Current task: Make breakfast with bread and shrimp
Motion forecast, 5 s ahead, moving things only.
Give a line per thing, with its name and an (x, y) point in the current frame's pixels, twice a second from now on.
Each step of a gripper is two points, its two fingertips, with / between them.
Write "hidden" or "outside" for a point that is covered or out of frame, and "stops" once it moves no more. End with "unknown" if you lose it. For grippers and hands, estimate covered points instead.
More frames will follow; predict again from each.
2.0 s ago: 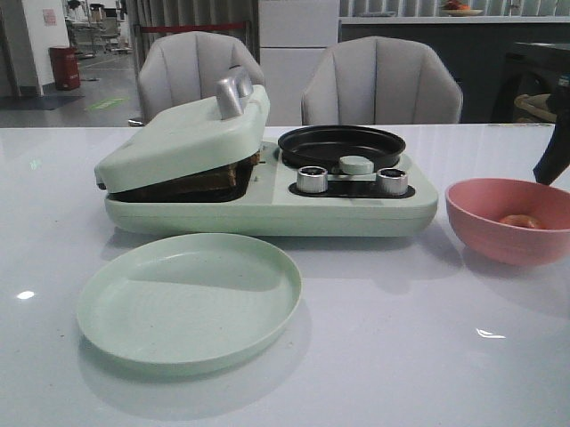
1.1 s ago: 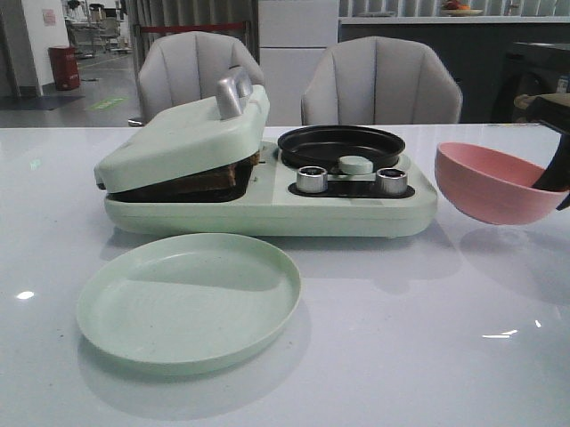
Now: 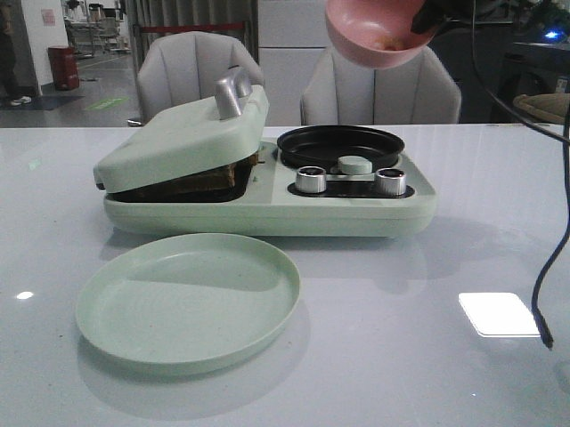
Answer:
pink bowl: (380, 24) (359, 41) (332, 50) (329, 104) (371, 36) hidden hidden (524, 88) (518, 173) (515, 193) (517, 205)
orange shrimp: (387, 45) (364, 69) (330, 93) (338, 151) (338, 157) stops
robot's right gripper: (420, 22)/(433, 26) (402, 27)/(416, 27) (368, 24)/(382, 18) (355, 67)/(365, 55) outside outside outside outside outside (567, 178)/outside (562, 181)/outside

